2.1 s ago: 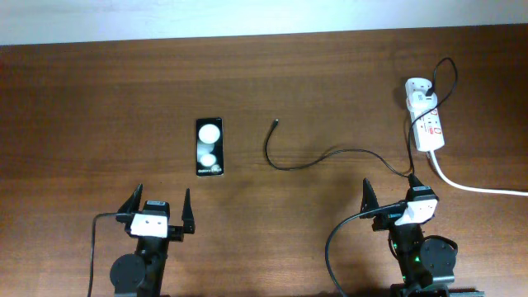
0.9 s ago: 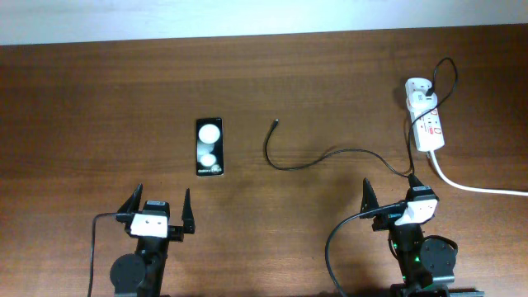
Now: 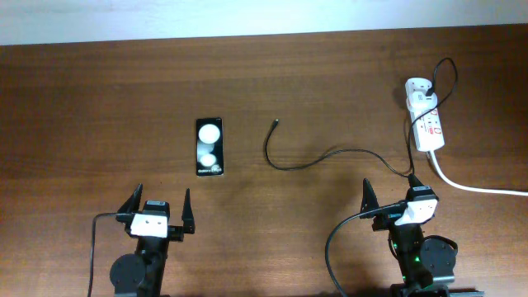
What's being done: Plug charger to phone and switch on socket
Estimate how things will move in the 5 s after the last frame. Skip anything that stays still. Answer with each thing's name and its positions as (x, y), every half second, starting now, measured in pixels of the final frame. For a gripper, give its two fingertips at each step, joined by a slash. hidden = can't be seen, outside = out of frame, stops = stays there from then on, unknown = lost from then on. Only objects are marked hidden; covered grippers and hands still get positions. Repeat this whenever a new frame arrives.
black smartphone: (210, 147) (210, 147) (210, 147) (210, 147) (210, 147) (210, 147) (211, 147) (212, 146) (213, 146) (230, 139) (246, 133)
robot's left gripper: (142, 187)/(187, 190) (142, 187)/(187, 190) (143, 186)/(187, 190) (156, 130)/(199, 143) (195, 117)/(226, 123) (191, 144)/(226, 139) (194, 152)/(228, 149) (199, 154)/(232, 152) (203, 153)/(228, 151) (212, 132)/(237, 129) (246, 129)/(266, 118)

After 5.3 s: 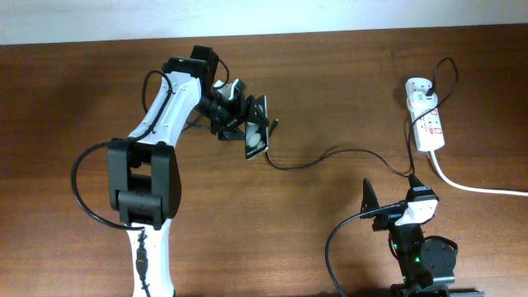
black smartphone: (257, 129) (267, 125) (271, 124) (272, 123) (272, 123) (261, 117) stops
robot's left gripper: (249, 136)/(268, 124) (263, 137)/(276, 112) (268, 136)/(278, 109) (268, 136)/(278, 108) (269, 135)/(278, 108) (258, 130)/(265, 102) stops

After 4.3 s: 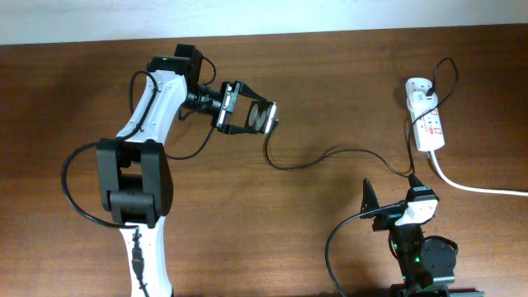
black smartphone: (261, 117) (261, 117) (261, 117) (261, 117) (261, 117) (258, 121) (252, 127) (243, 128) (241, 128) stops
robot's left gripper: (258, 130)/(265, 102) (258, 130)/(265, 102) (258, 130)/(265, 102) (258, 130)/(265, 102) (258, 129)/(265, 101) (258, 130)/(265, 102) (250, 139)/(260, 114) (240, 140)/(250, 116) (239, 140)/(249, 116) (239, 140)/(249, 116) (237, 136)/(247, 112)
robot's right gripper: (367, 180)/(409, 175) (367, 180)/(409, 175) (368, 177)/(410, 173) (369, 176)/(410, 170) (353, 148)/(392, 141) (333, 138)/(365, 133) (295, 123)/(321, 131) (265, 127)/(286, 135) (249, 130)/(261, 134) (245, 129)/(252, 132) (246, 125)/(246, 125)

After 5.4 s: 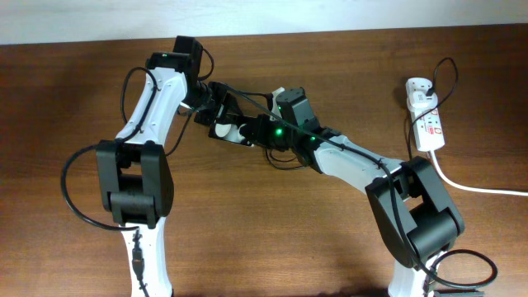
black smartphone: (237, 131) (247, 126) (298, 115) (349, 104) (347, 80) (325, 68) (317, 65) (310, 61) (267, 63) (217, 64) (198, 62)
robot's left gripper: (239, 125)/(242, 117) (244, 122)/(248, 113) (257, 110)/(272, 87) (271, 110)/(290, 89) (289, 79)/(297, 61) (301, 66)/(308, 41) (311, 60)/(315, 51) (312, 55)/(313, 54) (256, 58)/(256, 57) (207, 55)/(207, 54) (185, 53)/(185, 53)
robot's right gripper: (242, 130)/(243, 131) (254, 126)/(254, 126) (295, 113)/(295, 113) (372, 122)/(372, 122) (355, 86)/(355, 86) (319, 80)/(319, 80) (320, 77)/(320, 77) (320, 70)/(318, 83) (314, 92)/(323, 119) (306, 126)/(336, 136) (259, 115)/(272, 118)

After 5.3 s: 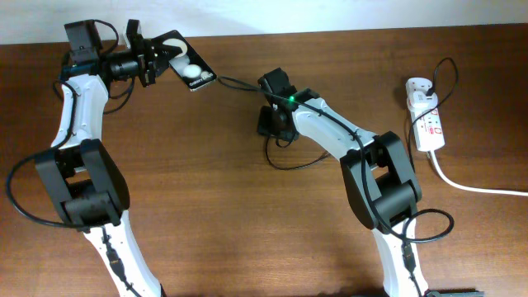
black smartphone: (186, 61) (186, 62) (186, 63) (196, 64) (233, 71) (283, 85) (292, 90) (292, 90) (299, 92) (310, 96) (312, 92)
black charger cable: (361, 150) (368, 156) (374, 161) (377, 157) (380, 158) (374, 166) (372, 165) (374, 166) stops
robot's left gripper: (181, 53)/(181, 53) (182, 55)/(182, 54) (182, 55)/(182, 54) (188, 55)/(188, 55) (232, 61)/(233, 61) (284, 73)/(284, 73) (304, 82)/(304, 82) (281, 72)/(281, 71) (309, 85)/(309, 84) (314, 85)/(314, 84) (315, 81)/(315, 81)
robot's right gripper: (264, 129)/(276, 132) (274, 133)/(275, 133) (287, 147)/(292, 146) (288, 134)/(288, 134) (308, 128)/(308, 128) (300, 150)/(300, 150) (299, 146)/(299, 146) (311, 145)/(311, 145) stops

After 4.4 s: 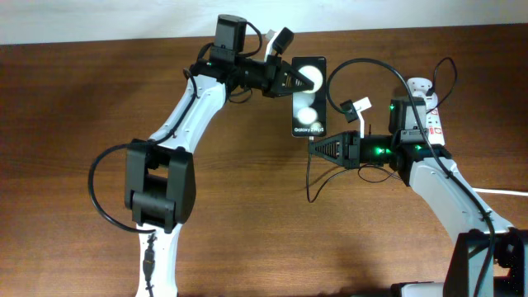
black smartphone: (309, 97) (312, 92) (311, 91) (312, 91) (311, 90) (311, 89) (312, 87) (311, 89) (309, 98) (308, 110) (275, 120)
black charger cable: (376, 167) (376, 167) (376, 167) (376, 167) (376, 167) (376, 166) (376, 165) (376, 166) (376, 169) (376, 173) (366, 173)
robot's left gripper: (313, 85)/(313, 85) (315, 81)/(315, 81) (316, 80)/(316, 80) (315, 80)/(315, 80) (314, 79)/(314, 79) (318, 81)/(318, 80) (316, 78)/(316, 77) (315, 80)/(315, 80) (316, 86)/(316, 86) (310, 99)/(310, 99) (278, 111)/(278, 111)
robot's right gripper: (311, 148)/(311, 148) (310, 146)/(310, 146) (310, 146)/(310, 146) (310, 146)/(310, 146) (312, 144)/(312, 144) (312, 144)/(312, 144) (312, 138)/(312, 138) (312, 138)/(312, 138) (318, 128)/(319, 127) stops

